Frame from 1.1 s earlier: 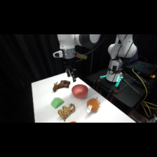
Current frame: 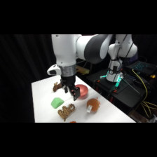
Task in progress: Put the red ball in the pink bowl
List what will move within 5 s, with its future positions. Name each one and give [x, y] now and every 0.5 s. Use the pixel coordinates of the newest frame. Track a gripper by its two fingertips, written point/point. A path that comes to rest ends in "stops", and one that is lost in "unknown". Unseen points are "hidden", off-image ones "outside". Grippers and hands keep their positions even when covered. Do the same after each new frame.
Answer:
red ball: [73, 125] [73, 125] [73, 125] hidden hidden hidden [63, 113] [66, 95] [72, 84] [77, 83] [80, 85]
gripper: [66, 92]/[75, 99] [67, 106]/[77, 115] [72, 117]/[84, 126] [70, 123]/[81, 132] [70, 125]/[73, 127] [66, 123]/[67, 124] [63, 109]/[64, 110] [65, 91]/[66, 91] [72, 81]/[73, 82] [77, 81]/[78, 81] [79, 82]/[80, 83]

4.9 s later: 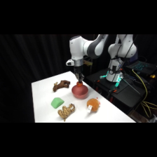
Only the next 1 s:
red ball: [79, 84] [82, 91] [82, 92]
gripper: [79, 82]/[80, 83] [77, 80]/[81, 83] [70, 73]/[76, 77]

